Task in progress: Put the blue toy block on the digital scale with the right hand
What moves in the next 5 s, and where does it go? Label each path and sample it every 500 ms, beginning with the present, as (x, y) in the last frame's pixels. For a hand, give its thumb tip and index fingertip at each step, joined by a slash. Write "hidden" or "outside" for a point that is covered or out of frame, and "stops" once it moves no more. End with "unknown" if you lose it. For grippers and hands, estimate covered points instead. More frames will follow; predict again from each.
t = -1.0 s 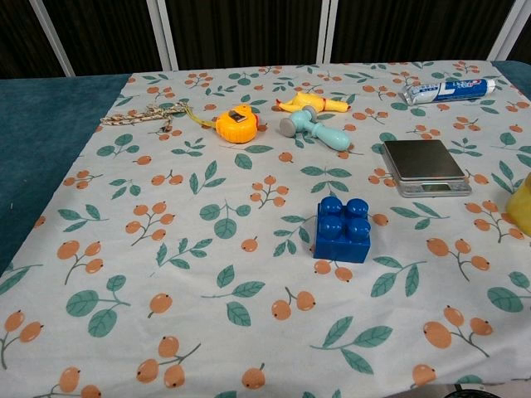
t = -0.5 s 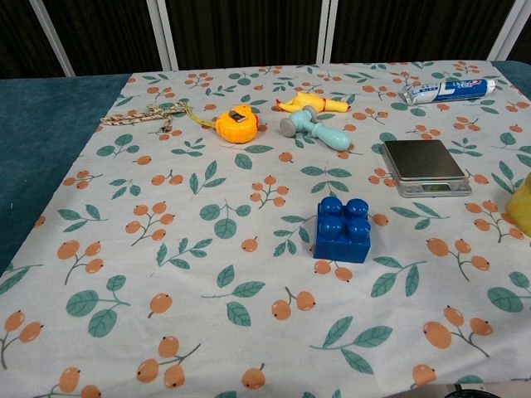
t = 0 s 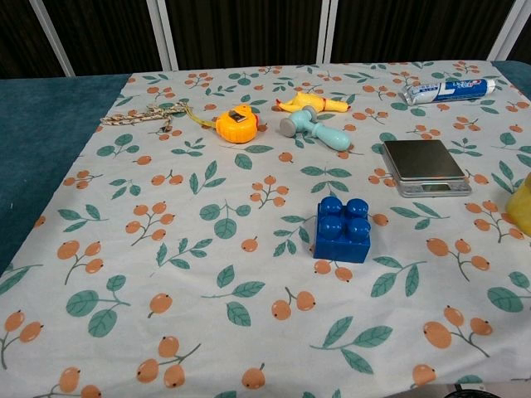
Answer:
five-fingered robot hand: outside (519, 48)/(463, 22) (517, 121)/(454, 82) (492, 186)/(428, 149) (476, 209)/(414, 174) (472, 217)/(412, 184) (467, 220)/(408, 188) (465, 221)/(405, 189) (462, 218)/(404, 189) (453, 221)/(397, 180) (438, 237)/(381, 160)

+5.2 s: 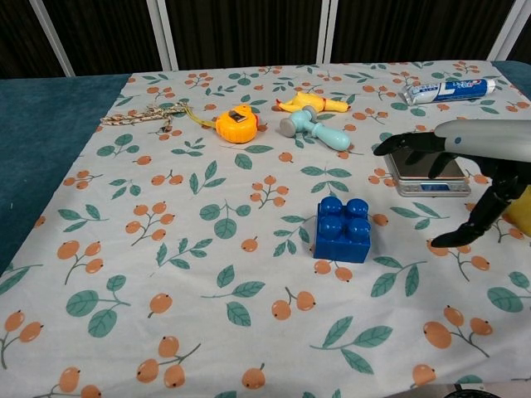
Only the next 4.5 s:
blue toy block: (342, 231) (342, 231) (345, 215) (379, 162) (422, 133) (436, 138) (431, 146) (425, 142) stops
five-fingered robot hand: (432, 244)/(374, 153) (364, 272)/(319, 181) (343, 234)/(317, 169) (375, 178)/(357, 137) (418, 145)/(403, 112) (431, 148)/(418, 119) (427, 156)/(412, 125) (431, 145)/(410, 95) (430, 127)/(409, 67) outside

